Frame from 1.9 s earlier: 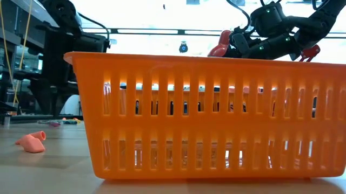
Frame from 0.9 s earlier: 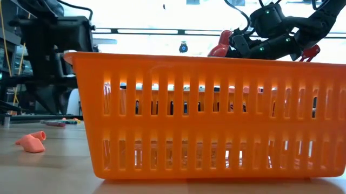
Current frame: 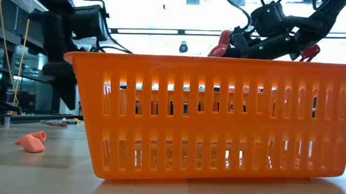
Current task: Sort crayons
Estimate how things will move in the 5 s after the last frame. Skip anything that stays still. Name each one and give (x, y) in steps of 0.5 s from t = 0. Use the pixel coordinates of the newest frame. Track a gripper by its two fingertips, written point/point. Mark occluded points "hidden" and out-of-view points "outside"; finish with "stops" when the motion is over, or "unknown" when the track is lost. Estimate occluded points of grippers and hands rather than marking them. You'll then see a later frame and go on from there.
pink crayon: (57, 124) (57, 124) (57, 124) (57, 124) (57, 124) (57, 124) (57, 124) (56, 124) hidden hidden (156, 27)
robot's left gripper: (72, 108)/(71, 110) (53, 124)/(50, 126) (80, 108)/(76, 109) (67, 111)/(60, 112) (68, 116)/(61, 118) (67, 118)/(61, 119) (68, 119)/(61, 120) (62, 125)/(55, 127) (64, 125)/(63, 126) (136, 65)/(136, 65) (155, 22)/(155, 22)

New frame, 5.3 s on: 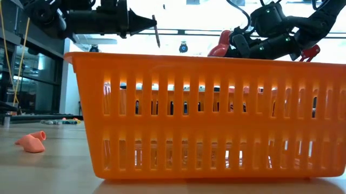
robot's left gripper: (156, 22)/(156, 22) (180, 61)/(180, 61) (183, 86)/(183, 86) (174, 70)/(177, 72) (161, 43)/(162, 38) (156, 42)/(157, 37) (156, 44)/(157, 40) (156, 45)/(157, 40) (155, 46)/(156, 41) (155, 48)/(156, 43) (150, 33)/(151, 26)
robot's right gripper: (208, 71)/(210, 76) (207, 67)/(209, 72) (207, 70)/(209, 74) (208, 70)/(210, 75) (208, 71)/(210, 76) (217, 89)/(224, 94) (246, 108)/(258, 108) (247, 116)/(261, 116) (244, 127)/(259, 127) (249, 129)/(260, 128) (256, 127)/(258, 127)

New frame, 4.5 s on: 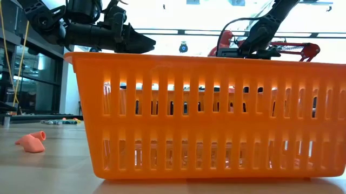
gray crayon: hidden hidden hidden hidden (180, 42) (183, 50) (179, 57) hidden hidden hidden hidden
robot's left gripper: (155, 48)/(156, 43) (150, 33)/(151, 26) (147, 39)/(147, 34) (147, 39)/(147, 34) (146, 41)/(147, 35) (146, 41)/(147, 35) (147, 41)/(147, 34) (146, 42)/(147, 36) (145, 46)/(147, 40) stops
robot's right gripper: (249, 129)/(260, 128) (256, 127)/(258, 127) (247, 105)/(247, 105) (189, 50)/(189, 50) (172, 27)/(172, 27) (180, 40)/(180, 41) (176, 50)/(176, 50) (172, 54)/(169, 58) (185, 74)/(182, 72) (184, 31)/(187, 36) (178, 26)/(181, 32)

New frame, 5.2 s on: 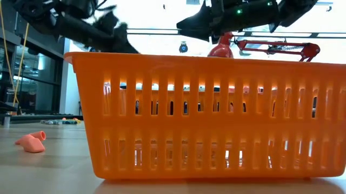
gray crayon: hidden hidden hidden hidden hidden hidden hidden (138, 24) (138, 20) (159, 37) (187, 59)
robot's left gripper: (135, 60)/(141, 56) (103, 101)/(112, 102) (98, 116)/(108, 116) (94, 119)/(104, 119) (94, 125)/(103, 126) (102, 124)/(103, 124) (141, 65)/(141, 65) (148, 15)/(148, 15) (148, 13)/(148, 13) (167, 19)/(167, 19) (198, 50)/(197, 50)
robot's right gripper: (178, 26)/(181, 32) (179, 32)/(182, 38) (179, 34)/(182, 40) (179, 34)/(182, 40) (179, 34)/(182, 40) (179, 34)/(182, 40) (179, 34)/(182, 40) (178, 23)/(179, 31) (178, 22)/(178, 30) (182, 19)/(184, 24) (187, 25)/(187, 30)

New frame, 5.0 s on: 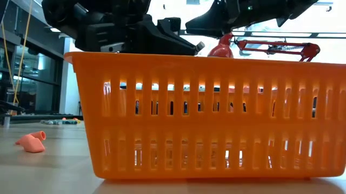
robot's left gripper: (198, 50)/(197, 50) (202, 51)/(198, 53) (178, 42)/(178, 45) (146, 27)/(144, 21) (146, 27)/(144, 21) (146, 29)/(144, 22) (146, 30)/(144, 23) (146, 30)/(145, 23) (146, 30)/(145, 23) (146, 30)/(145, 23) (146, 32)/(146, 27)
robot's right gripper: (187, 25)/(187, 30) (187, 25)/(187, 30) (187, 28)/(188, 33) (187, 27)/(188, 32) (187, 27)/(188, 33) (239, 97)/(243, 99) (291, 121)/(304, 119) (286, 128)/(302, 129) (286, 129)/(297, 129) (284, 122)/(285, 122) (221, 79)/(221, 79)

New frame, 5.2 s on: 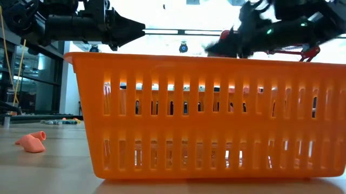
purple crayon: hidden (210, 11) (209, 19) hidden hidden hidden hidden hidden hidden hidden hidden
robot's left gripper: (146, 32)/(146, 27) (146, 27)/(145, 22) (146, 27)/(145, 21) (146, 26)/(145, 21) (146, 26)/(145, 21) (146, 28)/(145, 23) (146, 33)/(145, 28) (146, 33)/(145, 28) (146, 36)/(145, 32) (130, 84)/(133, 83) (63, 109)/(64, 113)
robot's right gripper: (206, 48)/(206, 48) (207, 5)/(207, 6) (205, 14)/(205, 15) (171, 69)/(171, 69) (176, 92)/(175, 93) (174, 78)/(172, 81) (198, 66)/(197, 65) (211, 38)/(212, 41) (194, 29)/(194, 32) (193, 32)/(193, 35) (193, 39)/(193, 42)

